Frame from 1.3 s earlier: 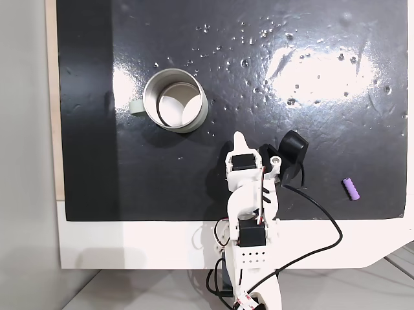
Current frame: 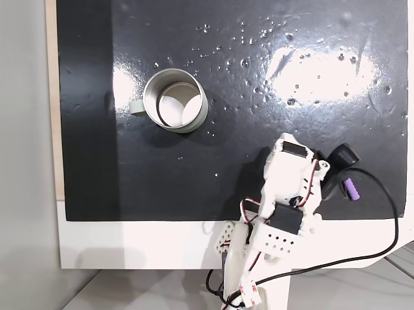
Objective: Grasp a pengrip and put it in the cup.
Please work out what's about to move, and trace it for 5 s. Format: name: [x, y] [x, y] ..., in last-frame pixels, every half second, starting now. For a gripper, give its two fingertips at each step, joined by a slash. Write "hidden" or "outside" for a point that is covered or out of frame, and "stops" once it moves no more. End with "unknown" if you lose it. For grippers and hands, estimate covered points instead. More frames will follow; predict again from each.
purple pen grip: [351, 189] hidden hidden [351, 189] [351, 189] [343, 196] [347, 193] [343, 156] [283, 123] [224, 104] hidden
gripper: [286, 137]/[286, 137] [322, 163]/[322, 163] [327, 187]/[328, 186] [345, 196]/[364, 181] [346, 196]/[361, 181] [341, 202]/[346, 196] [349, 198]/[350, 198] [348, 160]/[348, 159] [293, 126]/[294, 125] [234, 105]/[234, 104] [197, 89]/[197, 88]

